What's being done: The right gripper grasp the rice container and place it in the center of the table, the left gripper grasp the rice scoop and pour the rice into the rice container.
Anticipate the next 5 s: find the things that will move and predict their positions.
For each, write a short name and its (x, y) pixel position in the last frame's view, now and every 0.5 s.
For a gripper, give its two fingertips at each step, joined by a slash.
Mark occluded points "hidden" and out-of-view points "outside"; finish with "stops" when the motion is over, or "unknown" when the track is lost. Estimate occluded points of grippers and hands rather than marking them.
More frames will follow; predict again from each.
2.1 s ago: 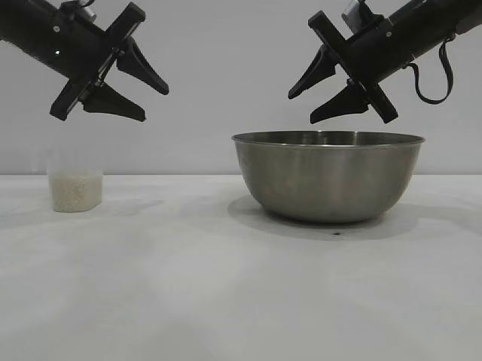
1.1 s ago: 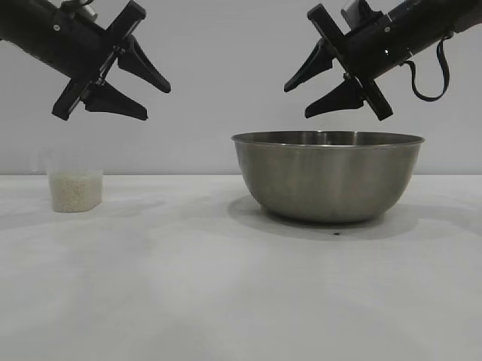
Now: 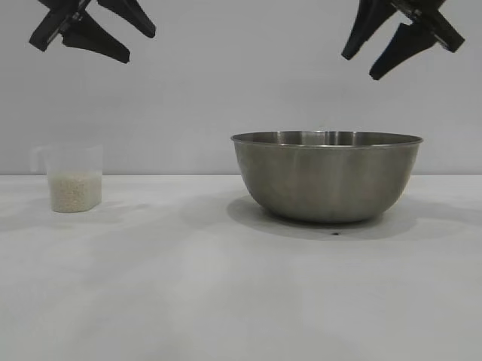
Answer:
stainless steel bowl: (328, 175) (328, 175) (328, 175) (328, 175) (328, 173) (328, 171) (328, 168) (327, 154) (307, 138) (269, 161) (263, 182)
robot's left gripper: (132, 57)/(148, 41) (126, 52)/(142, 37) (124, 52)/(140, 38) stops
robot's right gripper: (345, 63)/(363, 76) (397, 88)/(419, 97) (397, 128)/(419, 137) (390, 164)/(412, 173) (378, 176)/(395, 184) (381, 178)/(391, 182) (388, 183)/(388, 183) (388, 164)/(388, 164) (365, 151)/(365, 151) (330, 161)/(330, 161) (330, 179)/(330, 179)

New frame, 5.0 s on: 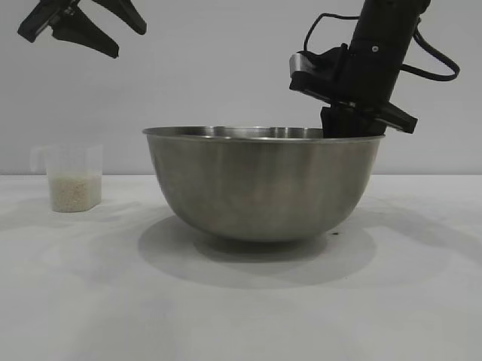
stainless steel bowl: (263, 182) (260, 188) (255, 191) stops
robot's right gripper: (330, 179)/(330, 179) (327, 186)/(327, 186) (321, 184)/(324, 185) (308, 179)/(332, 188) (310, 159)/(335, 169) (318, 112)/(343, 121) (344, 85)/(369, 93) (410, 69)/(436, 76) (464, 78)/outside (480, 44)/outside outside

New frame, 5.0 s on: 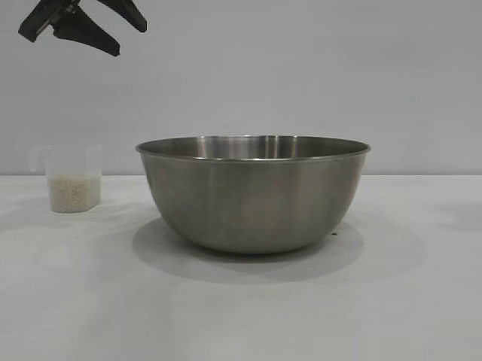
robot's left gripper: (122, 50)/(138, 36) (122, 50)/(138, 36) (122, 50)/(138, 36) (125, 50)/(141, 35) (125, 50)/(141, 35) (127, 49)/(142, 34) (127, 49)/(143, 34) (127, 49)/(143, 34) (127, 49)/(143, 34) outside (54, 5)/outside

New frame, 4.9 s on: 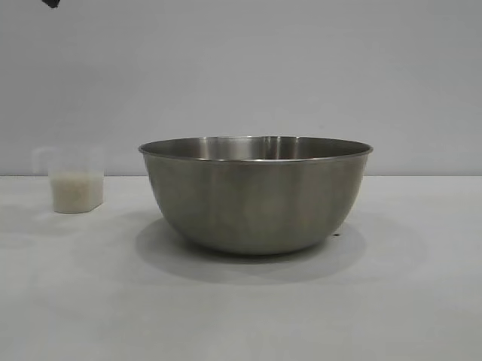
robot's left gripper: (63, 2)/outside outside outside outside outside outside outside outside/(13, 188) outside/(19, 193) outside/(21, 187) (2, 199)/(25, 200)

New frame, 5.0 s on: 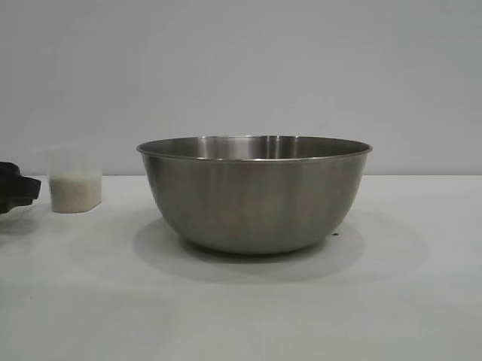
clear plastic measuring cup: (73, 179) (73, 179) (75, 179) (75, 179) (64, 177) (60, 163) (63, 96) (139, 56) (194, 56) (217, 74) (232, 82)
robot's left gripper: (2, 199)/(25, 200) (22, 189)/(44, 189) (28, 179)/(49, 179) (26, 177)/(48, 177) (41, 169)/(41, 169) (41, 153)/(41, 153) (37, 85)/(37, 85) (117, 38)/(117, 38) (180, 34)/(180, 34) (208, 46)/(208, 46) (232, 45)/(232, 45)

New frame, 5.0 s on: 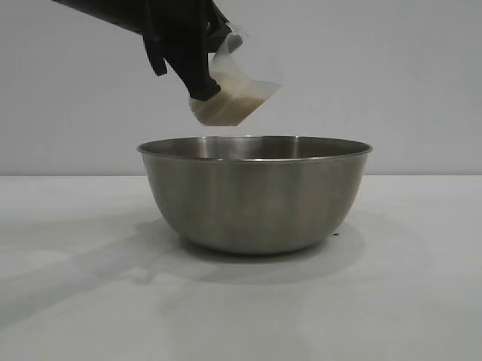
clear plastic measuring cup: (233, 83) (234, 67) (238, 61) (239, 60) (238, 56) (237, 54) (244, 56) (236, 57) (219, 54) (183, 47) (120, 66)
robot's left gripper: (232, 44)/(232, 44) (239, 15)/(239, 15) (251, 19)/(251, 19) (258, 19)/(258, 19) (264, 18)/(264, 18) (264, 17)/(264, 17) (261, 15)/(261, 15) (232, 20)/(232, 20) (204, 27)/(204, 27) (147, 32)/(147, 32) (80, 45)/(80, 45)

